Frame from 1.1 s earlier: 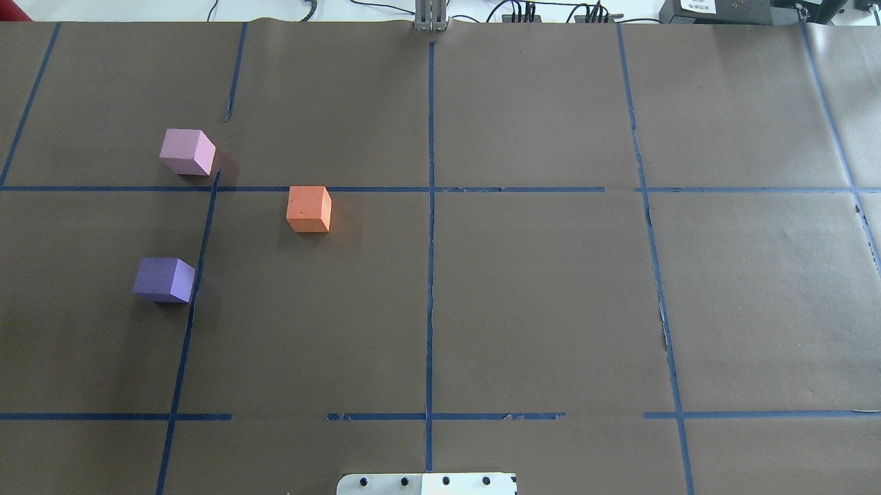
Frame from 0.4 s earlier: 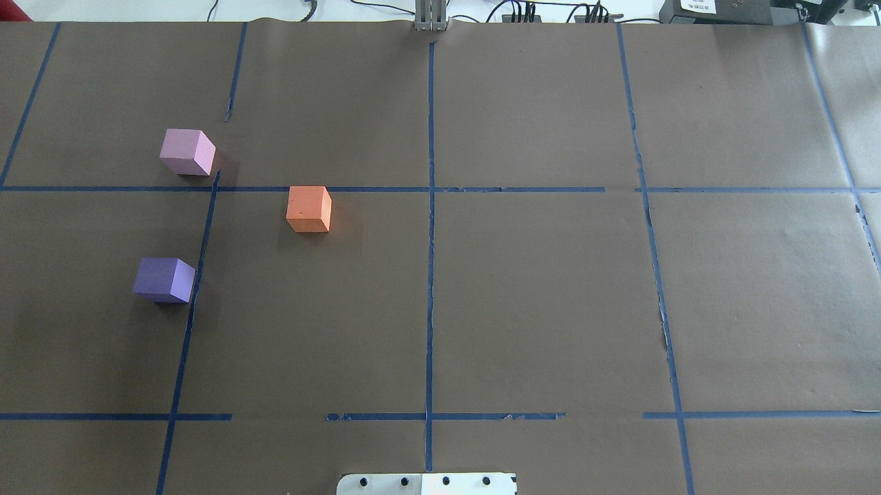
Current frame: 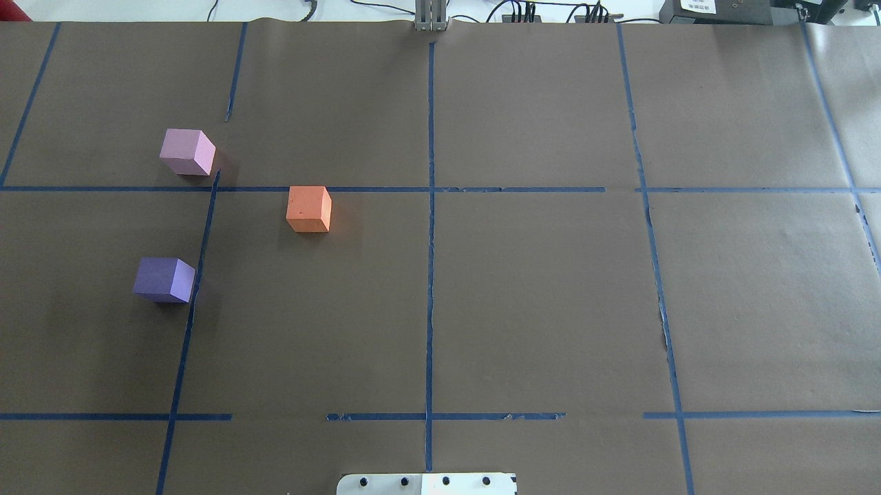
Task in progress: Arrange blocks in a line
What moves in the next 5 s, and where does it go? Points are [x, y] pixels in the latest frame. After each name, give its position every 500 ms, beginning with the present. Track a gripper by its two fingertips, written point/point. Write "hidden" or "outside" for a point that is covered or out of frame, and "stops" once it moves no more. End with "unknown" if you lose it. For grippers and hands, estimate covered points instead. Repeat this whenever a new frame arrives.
orange block: [308, 209] [308, 209] [308, 209] [308, 209] [308, 209] [308, 209] [304, 208] [243, 202] [175, 206] stops
robot's left gripper: outside outside/[5, 137] [164, 152]/[215, 149] [251, 183]/[301, 176] [280, 190]/[329, 184] [286, 208]/[333, 204] [292, 210]/[326, 207] [225, 200]/[254, 198] [164, 206]/[193, 206] [152, 203]/[201, 203] [69, 149]/[123, 153]

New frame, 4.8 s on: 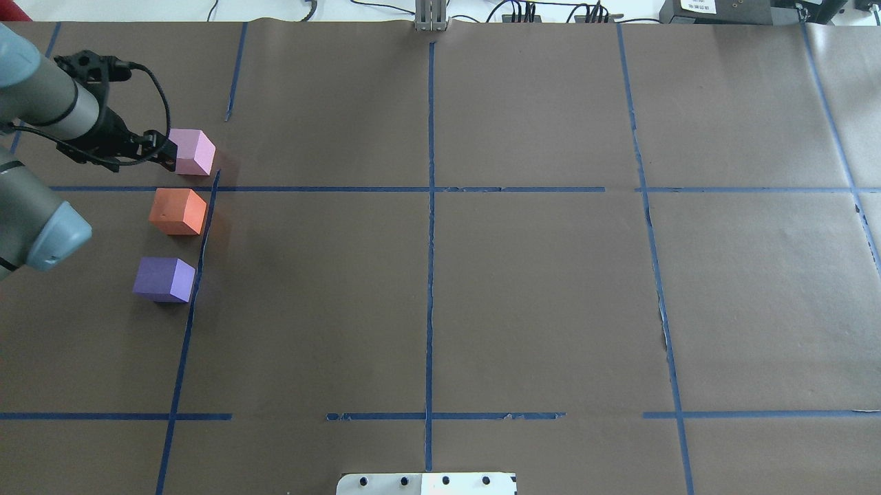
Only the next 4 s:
robot's left gripper: [118, 169]/[170, 169] outside outside outside outside outside stops

